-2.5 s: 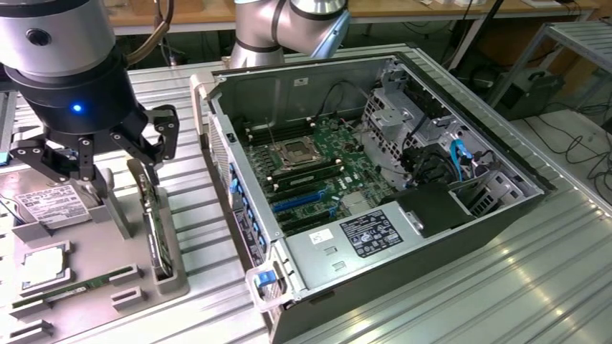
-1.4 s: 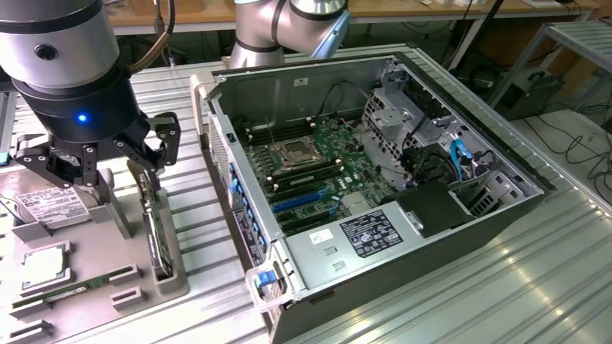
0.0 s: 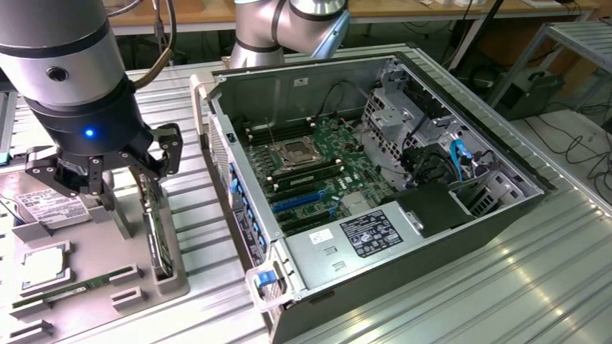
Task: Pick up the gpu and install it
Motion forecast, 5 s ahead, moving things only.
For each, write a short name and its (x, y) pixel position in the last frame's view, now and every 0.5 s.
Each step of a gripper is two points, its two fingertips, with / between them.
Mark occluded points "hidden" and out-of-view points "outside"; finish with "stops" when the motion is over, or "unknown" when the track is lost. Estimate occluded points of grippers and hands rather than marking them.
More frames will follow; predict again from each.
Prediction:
gripper: (158, 194)/(114, 205) (159, 197)/(116, 208) (160, 199)/(117, 210) (160, 201)/(118, 212) (161, 203)/(119, 214) (162, 205)/(120, 216) (162, 207)/(122, 218) (163, 208)/(122, 219) stops

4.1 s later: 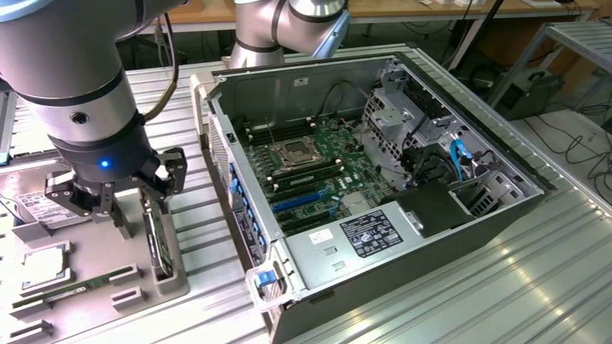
gripper: (163, 210)/(123, 221) (164, 212)/(124, 223) (164, 213)/(125, 224) (165, 214)/(125, 224) (165, 215)/(126, 225) (165, 215)/(126, 226) (165, 215)/(127, 226) (167, 218)/(128, 229) (169, 225)/(131, 236) (171, 229)/(134, 240) (172, 231)/(135, 242)

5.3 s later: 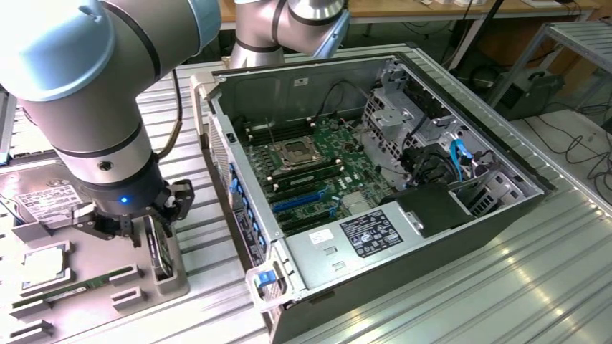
gripper: (172, 232)/(137, 243) (166, 235)/(144, 242) (166, 236)/(145, 242) (167, 236)/(146, 242) (164, 237)/(151, 241) (164, 237)/(151, 241) (164, 237)/(151, 241) (164, 237)/(151, 240) (163, 234)/(150, 238) (161, 230)/(148, 234) (160, 228)/(147, 231)

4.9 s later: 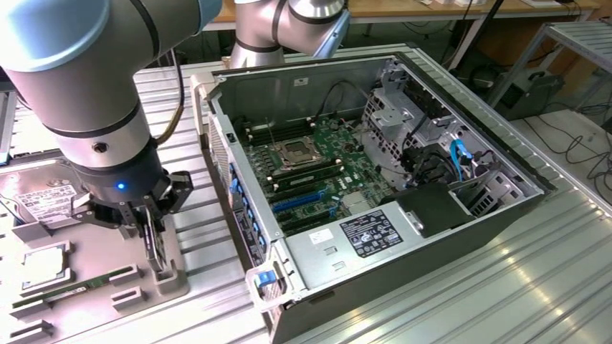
graphics card: (151, 223) (150, 221) (149, 220) (148, 218) (148, 217) (148, 217) (148, 216) (147, 215) stops
gripper: (160, 228)/(147, 232) (159, 225)/(146, 229) (159, 224)/(145, 228) (158, 223)/(145, 227) (158, 222)/(145, 226) (158, 221)/(144, 225) (157, 220)/(143, 224) (157, 219)/(143, 222) stops

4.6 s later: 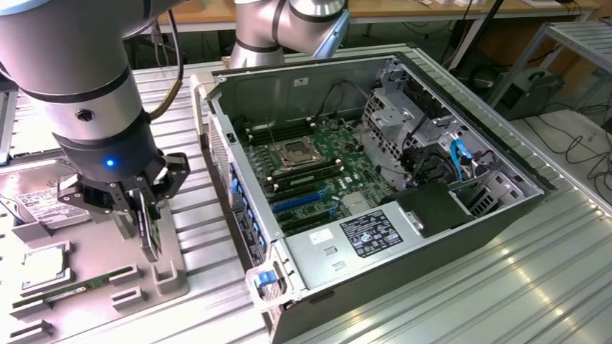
graphics card: (146, 212) (145, 211) (144, 209) (143, 208) (142, 205) (141, 203) (140, 202) (140, 200) stops
gripper: (155, 216)/(142, 220) (155, 215)/(141, 218) (154, 213)/(140, 216) (153, 211)/(139, 214) (153, 209)/(138, 213) (152, 207)/(137, 210) (151, 205)/(136, 208) (150, 203)/(135, 207) stops

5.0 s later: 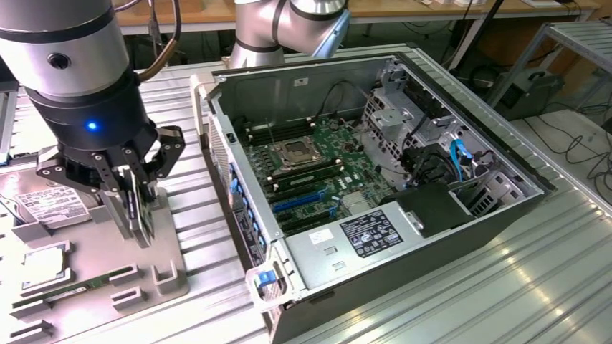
graphics card: (138, 196) (137, 193) (135, 190) (134, 187) (133, 184) (130, 180) (128, 176) (127, 173) (125, 169) (123, 165) (121, 161)
gripper: (148, 199)/(133, 203) (147, 198)/(132, 201) (147, 196)/(131, 200) (146, 195)/(130, 198) (144, 190)/(128, 194) (143, 186)/(126, 190) (141, 183)/(124, 187) (140, 180)/(122, 184) (138, 177)/(121, 181) (137, 174)/(119, 178) (135, 170)/(117, 174)

